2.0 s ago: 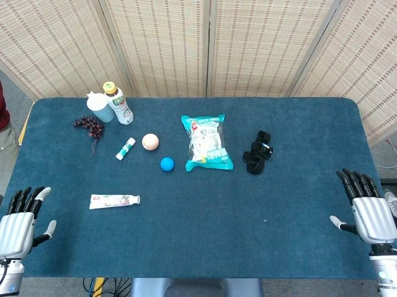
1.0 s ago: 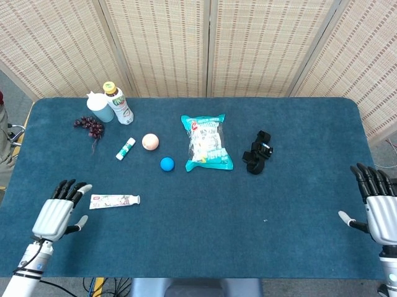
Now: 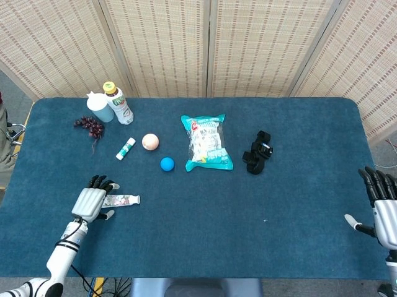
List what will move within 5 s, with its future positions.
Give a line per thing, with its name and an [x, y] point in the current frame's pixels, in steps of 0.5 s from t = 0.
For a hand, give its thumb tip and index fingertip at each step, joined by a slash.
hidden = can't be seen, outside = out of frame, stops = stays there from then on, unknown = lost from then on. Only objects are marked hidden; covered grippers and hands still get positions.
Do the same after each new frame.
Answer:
white floral toothpaste tube: [115, 201] [115, 200] [115, 198] [115, 198] [115, 197] [115, 192] [122, 188] [141, 182] [154, 179] [163, 179] [164, 177]
left robot hand: [113, 212]/[118, 186] [112, 208]/[116, 186] [115, 208]/[119, 189] [117, 206]/[121, 189] [116, 203]/[119, 190] [116, 198]/[120, 185] [122, 194]/[125, 182] [140, 188]/[144, 176] [152, 184]/[156, 172] [160, 184]/[164, 172] [162, 182]/[166, 171]
right robot hand: [346, 215]/[360, 170] [348, 216]/[363, 171] [350, 217]/[365, 171] [352, 218]/[367, 172] [351, 218]/[366, 172] [348, 215]/[362, 170] [320, 207]/[325, 164] [269, 199]/[256, 166] [231, 198]/[214, 176] [214, 200]/[198, 179] [206, 198]/[191, 177]

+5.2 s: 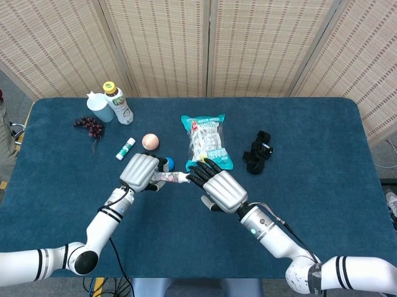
white floral toothpaste tube: [165, 177] [165, 178] [165, 178] [165, 178] [165, 178] [166, 178] [167, 178] [168, 179] [168, 180] [163, 181] [151, 183]
left robot hand: [163, 182]/[166, 171] [165, 182]/[168, 172] [164, 183]/[167, 172] [164, 183]/[166, 172] [164, 184]/[166, 172] [165, 184]/[166, 172] [165, 184]/[167, 173] [166, 184]/[167, 173] [167, 185]/[168, 174] [163, 186]/[165, 175] [149, 188]/[150, 177]
right robot hand: [203, 197]/[187, 177] [200, 197]/[185, 177] [200, 197]/[186, 178] [202, 195]/[187, 176] [204, 194]/[189, 175] [205, 192]/[191, 174] [206, 191]/[193, 173] [205, 190]/[194, 174] [204, 190]/[194, 173] [208, 188]/[196, 169] [225, 186]/[213, 163]

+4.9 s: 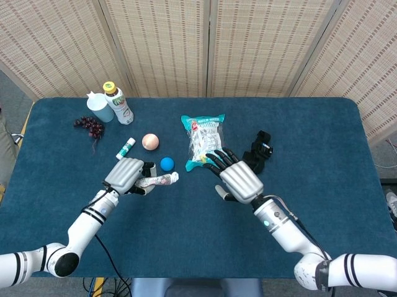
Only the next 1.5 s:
white floral toothpaste tube: [154, 181] [144, 189] [142, 195] [141, 198]
left robot hand: [153, 186]/[154, 175] [139, 193]/[142, 182] [129, 193]/[136, 179] [117, 188]/[124, 164]
right robot hand: [217, 186]/[204, 165] [246, 186]/[236, 157] [263, 187]/[253, 158] [285, 185]/[279, 154]

